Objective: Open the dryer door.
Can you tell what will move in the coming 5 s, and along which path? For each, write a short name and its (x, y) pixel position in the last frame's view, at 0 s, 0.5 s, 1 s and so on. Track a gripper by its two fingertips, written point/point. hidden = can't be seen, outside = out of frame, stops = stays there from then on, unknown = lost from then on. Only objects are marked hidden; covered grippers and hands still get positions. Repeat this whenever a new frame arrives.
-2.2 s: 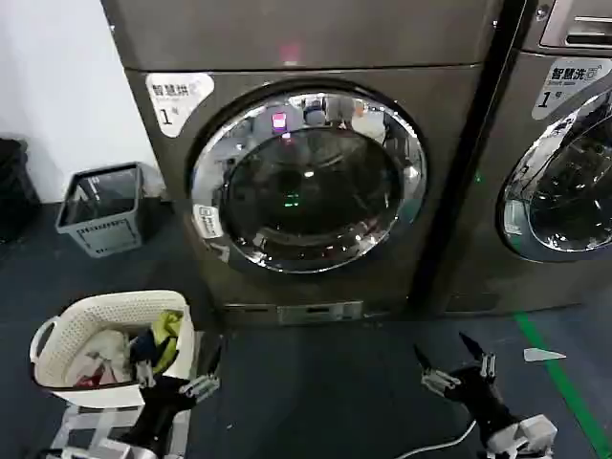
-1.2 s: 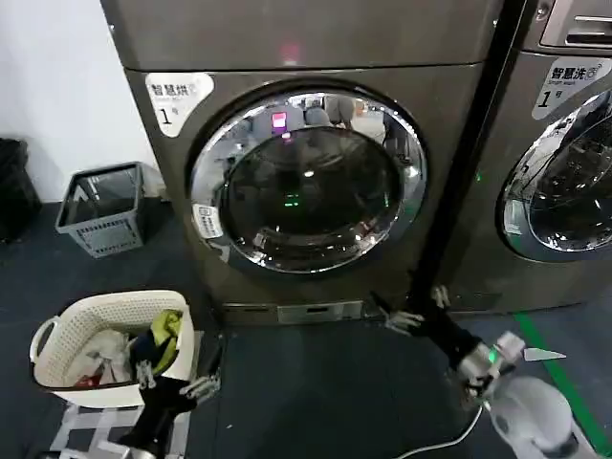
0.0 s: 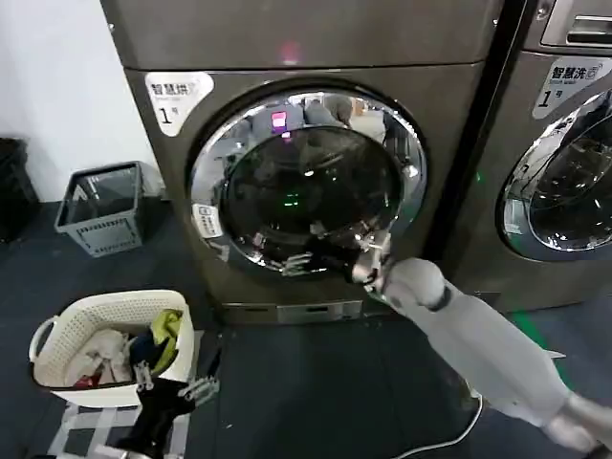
round chrome-rimmed glass dryer door: (309, 181) (309, 181) (309, 181) (309, 181) (308, 188) (307, 198) (304, 212) (312, 232) (336, 252) (368, 270) (434, 286)
left gripper: (168, 339)/(221, 348) (167, 337)/(220, 345) (165, 332)/(218, 340) (162, 327)/(216, 335) (146, 302)/(197, 311) (125, 273)/(174, 283) (130, 251)/(175, 264) (158, 236)/(198, 256) (223, 245)/(253, 280) (292, 265)/(314, 314) (347, 276)/(367, 337)
right gripper: (263, 260)/(291, 223) (217, 251)/(250, 216) (203, 253)/(236, 216) (189, 255)/(222, 215) (196, 277)/(221, 229) (207, 304)/(222, 247) (215, 342)/(227, 277) (251, 384)/(247, 315) (309, 427)/(286, 353) (374, 410)/(354, 341) (459, 357)/(449, 300)

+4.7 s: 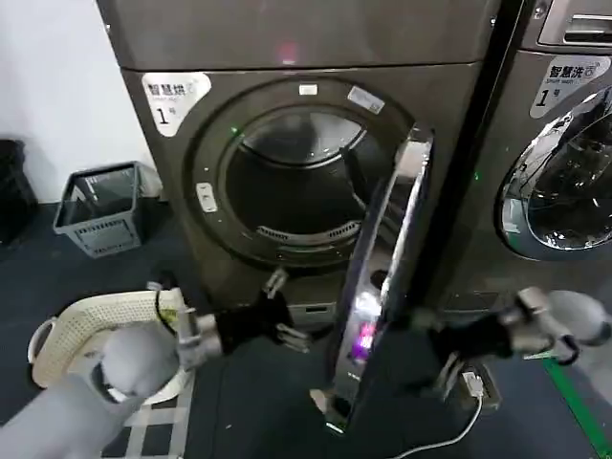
round chrome-rimmed glass dryer door: (381, 277) (470, 293) (503, 294) (519, 291) (538, 269) (540, 239) (538, 221) stops
left gripper: (316, 272)/(336, 326) (368, 278)/(388, 344) (408, 283)/(427, 353) (462, 293)/(483, 360) (491, 276)/(515, 341) (480, 247)/(505, 298) (470, 232)/(498, 275) (481, 239)/(510, 284) (474, 258)/(500, 314) (349, 280)/(369, 337) (246, 295)/(271, 335)
right gripper: (402, 388)/(387, 323) (497, 337)/(491, 284) outside outside outside outside outside outside outside outside outside

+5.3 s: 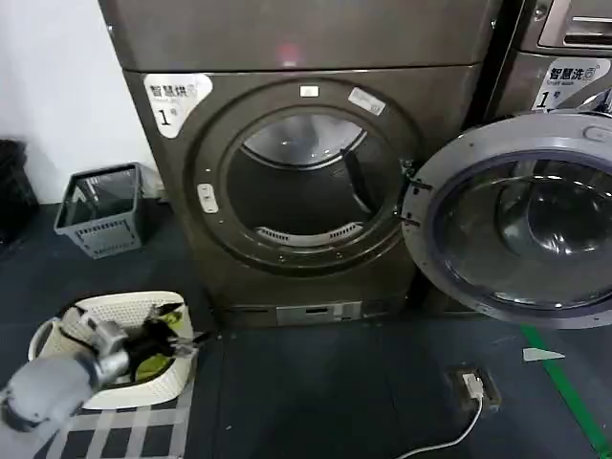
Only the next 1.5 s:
left gripper: (184, 303)/(212, 334) (125, 317)/(159, 334) (102, 323)/(136, 339) (99, 341)/(131, 352)

